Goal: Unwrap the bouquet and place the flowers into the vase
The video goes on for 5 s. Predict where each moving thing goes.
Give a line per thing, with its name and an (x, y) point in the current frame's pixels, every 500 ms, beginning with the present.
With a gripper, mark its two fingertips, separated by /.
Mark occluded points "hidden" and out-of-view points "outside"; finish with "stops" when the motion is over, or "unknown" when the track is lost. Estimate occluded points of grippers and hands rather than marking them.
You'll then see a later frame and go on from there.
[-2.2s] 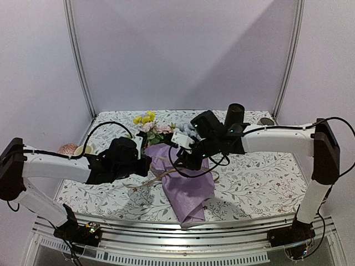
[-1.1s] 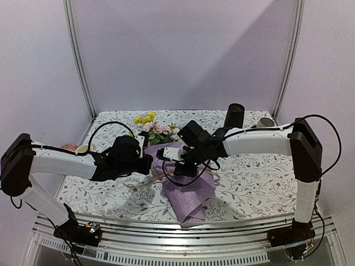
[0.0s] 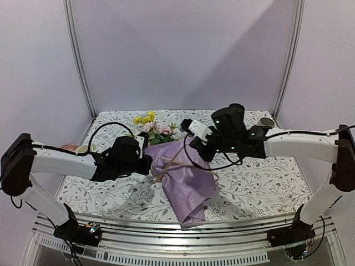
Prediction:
tan ribbon: (179, 165) (185, 166) (187, 168) (187, 168) (187, 168) (187, 168) (187, 168) (189, 169) (194, 167) (200, 169) (205, 171)
robot's right gripper: (191, 145)/(191, 144) (216, 151)/(216, 150) (229, 163)/(232, 162) (222, 161)/(228, 157) (196, 163)/(202, 155) (183, 173)/(187, 164) (186, 170)/(189, 162) (188, 167)/(188, 166) (202, 149)/(202, 148) (259, 144)/(259, 144) (256, 140)/(272, 146)

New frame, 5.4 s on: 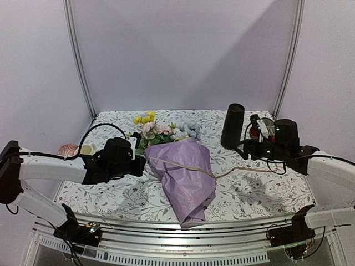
tan ribbon: (210, 173) (210, 173) (210, 173) (210, 173) (209, 172) (208, 172) (207, 173) (204, 175) (192, 176) (182, 178) (175, 180)
robot's left gripper: (145, 161)/(145, 161) (145, 161)/(145, 161) (145, 161)/(145, 161) (145, 161)/(145, 161) (143, 159)/(153, 162) (156, 157)/(168, 165) (174, 156)/(181, 163) (161, 147)/(161, 147) (103, 156)/(103, 156) (68, 168)/(83, 154) (94, 158)/(111, 149)
robot's right gripper: (233, 146)/(244, 144) (213, 175)/(220, 170) (209, 176)/(214, 171) (209, 176)/(210, 175) (207, 159)/(207, 158) (186, 151)/(186, 151) (182, 152)/(182, 151) (183, 153)/(188, 147) (191, 145)/(200, 139) (191, 143)/(201, 138) (202, 153)/(213, 149)

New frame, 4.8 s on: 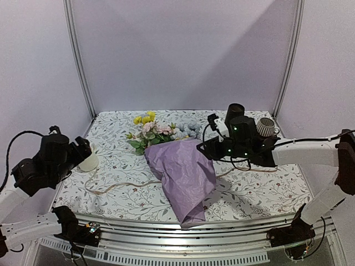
tan ribbon: (175, 180) (175, 180) (175, 180) (175, 180) (173, 179) (168, 179) (163, 179) stops
purple and pink wrapping paper: (184, 177) (184, 177) (184, 177) (186, 177) (187, 177) (186, 177) (184, 178) (182, 179) (179, 179) (176, 180) (173, 181)
robot's left gripper: (72, 156)/(89, 143) (128, 173)/(144, 169) (146, 175)/(159, 173) (157, 168)/(166, 166) (165, 166)/(173, 164) (164, 163)/(174, 161) (138, 149)/(152, 148) (124, 150)/(138, 149) (110, 143)/(127, 142) (98, 136)/(114, 135) (101, 128)/(117, 129)
robot's right gripper: (198, 147)/(207, 143) (205, 158)/(221, 156) (207, 160)/(216, 163) (210, 164)/(212, 165) (217, 164)/(218, 164) (218, 159)/(218, 159) (181, 164)/(182, 163) (146, 189)/(151, 180) (159, 187)/(167, 176) (167, 179)/(179, 165) (173, 170)/(186, 157)

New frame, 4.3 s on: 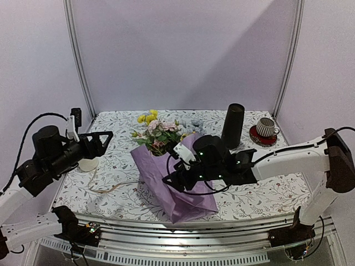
purple and pink wrapping paper: (176, 180) (174, 181) (171, 181) (168, 183) (165, 184) (165, 185) (164, 185) (167, 185) (170, 185) (173, 185) (178, 185)
robot's left gripper: (98, 135)/(113, 134) (93, 128)/(110, 128) (124, 138)/(138, 141) (131, 153)/(145, 156) (116, 176)/(134, 178) (110, 184)/(129, 187) (105, 182)/(124, 185) (106, 172)/(125, 175) (117, 159)/(137, 160) (133, 158)/(152, 160) (140, 151)/(159, 153)
robot's right gripper: (164, 180)/(175, 168) (174, 172)/(186, 158) (170, 180)/(183, 169) (166, 189)/(178, 178) (168, 189)/(182, 178) (165, 193)/(179, 180) (172, 190)/(178, 185) (175, 175)/(176, 175) (204, 160)/(205, 160) (229, 165)/(233, 165) (238, 161)/(257, 163)

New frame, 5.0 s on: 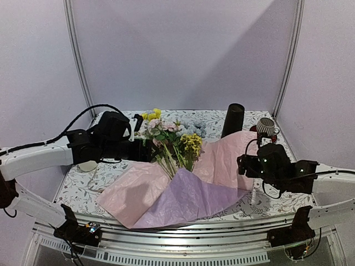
robot's left gripper: (140, 150)/(159, 151) (137, 128)/(151, 121) (117, 97)/(123, 85) (118, 96)/(123, 85) (125, 98)/(130, 87) (123, 93)/(126, 82) (111, 91)/(116, 82) (114, 121)/(125, 115) (120, 135)/(134, 130) (121, 139)/(133, 137) (129, 153)/(142, 153)
robot's right gripper: (238, 159)/(257, 161) (217, 162)/(235, 160) (225, 171)/(240, 173) (225, 175)/(240, 176) (237, 183)/(249, 186) (236, 180)/(244, 183) (209, 178)/(218, 178) (200, 183)/(208, 182) (200, 188)/(204, 186) (206, 199)/(206, 194) (216, 215)/(217, 208)

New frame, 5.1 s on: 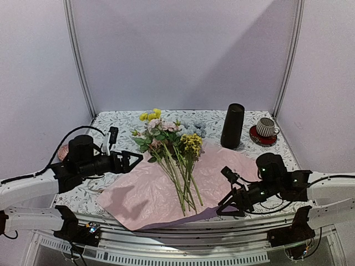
purple and pink wrapping paper: (177, 187) (177, 187) (180, 191) (182, 195) (184, 199) stops
robot's left gripper: (131, 157)/(143, 158) (154, 193)/(162, 196) (177, 208)/(183, 217) (182, 212)/(189, 223) (174, 208)/(186, 224) (158, 202)/(169, 212) (156, 207)/(159, 209) (151, 204)/(155, 206) (130, 183)/(148, 188) (141, 169)/(157, 165) (156, 167)/(166, 160)
robot's right gripper: (217, 213)/(219, 206) (218, 207)/(221, 201) (220, 197)/(227, 190) (231, 177)/(241, 172) (216, 199)/(225, 194) (209, 209)/(214, 206) (212, 216)/(216, 214) (216, 213)/(219, 212) (224, 185)/(229, 185) (202, 159)/(209, 160) (199, 163)/(207, 163)

